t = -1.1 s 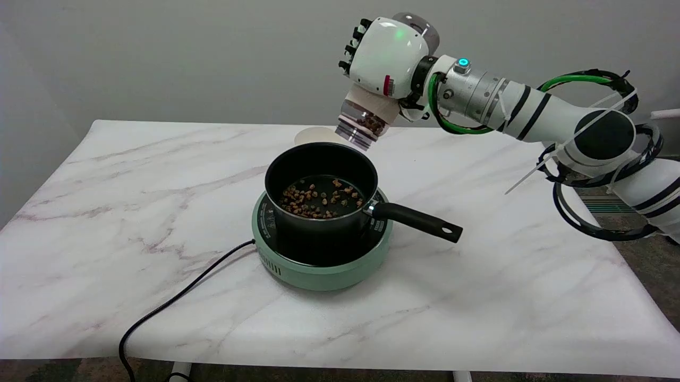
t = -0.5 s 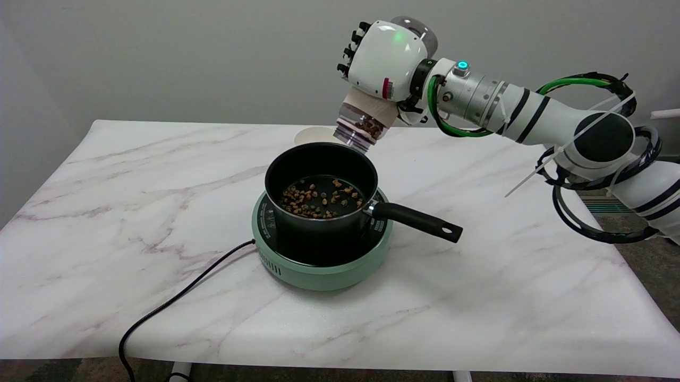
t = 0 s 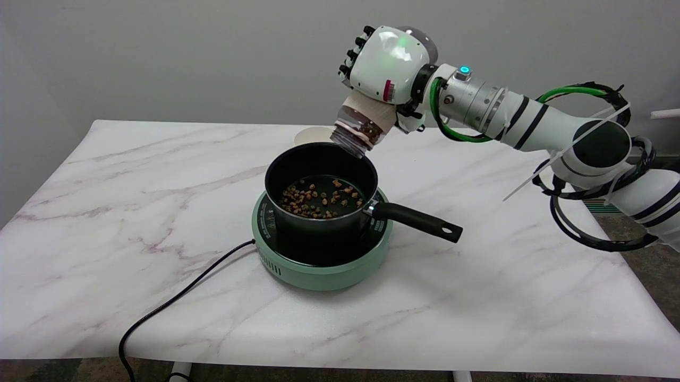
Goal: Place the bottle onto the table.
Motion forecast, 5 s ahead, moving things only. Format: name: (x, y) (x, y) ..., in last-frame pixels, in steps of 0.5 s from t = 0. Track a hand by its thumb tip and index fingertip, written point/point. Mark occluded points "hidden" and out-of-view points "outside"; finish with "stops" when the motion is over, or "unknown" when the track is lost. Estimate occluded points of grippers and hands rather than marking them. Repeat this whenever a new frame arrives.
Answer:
translucent bottle with beige sleeve: (384, 91) (394, 91) (405, 90) (446, 87) (479, 97) (500, 112) (506, 127) (512, 141) (507, 153) (504, 162) (504, 166)
white five-fingered robot hand: (392, 120)/(357, 90) (399, 121)/(369, 83) (407, 123)/(380, 76) (439, 121)/(431, 70) (461, 127)/(469, 80) (475, 135)/(493, 96) (480, 144)/(501, 114) (486, 153)/(509, 132) (482, 163)/(508, 142) (481, 172)/(509, 150) (484, 178)/(512, 153)

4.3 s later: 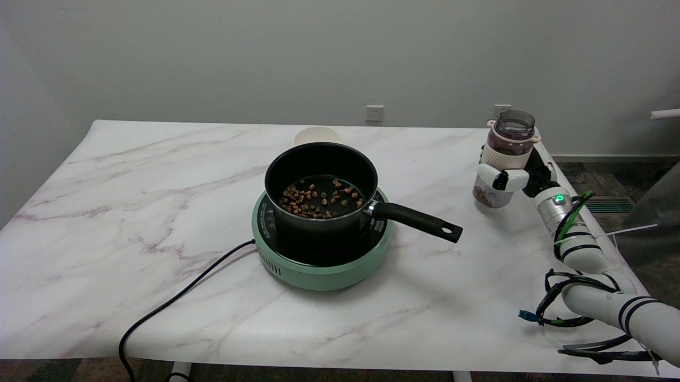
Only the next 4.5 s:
translucent bottle with beige sleeve: (504, 160) (504, 164) (504, 169) (504, 173) (506, 174) (508, 175) (512, 175) (514, 173) stops
white five-fingered robot hand: (479, 170)/(508, 149) (483, 176)/(511, 152) (486, 182)/(514, 155) (490, 188)/(516, 158) (495, 190)/(524, 159) (499, 192)/(531, 159) (506, 194)/(540, 159) (510, 194)/(543, 159) stops

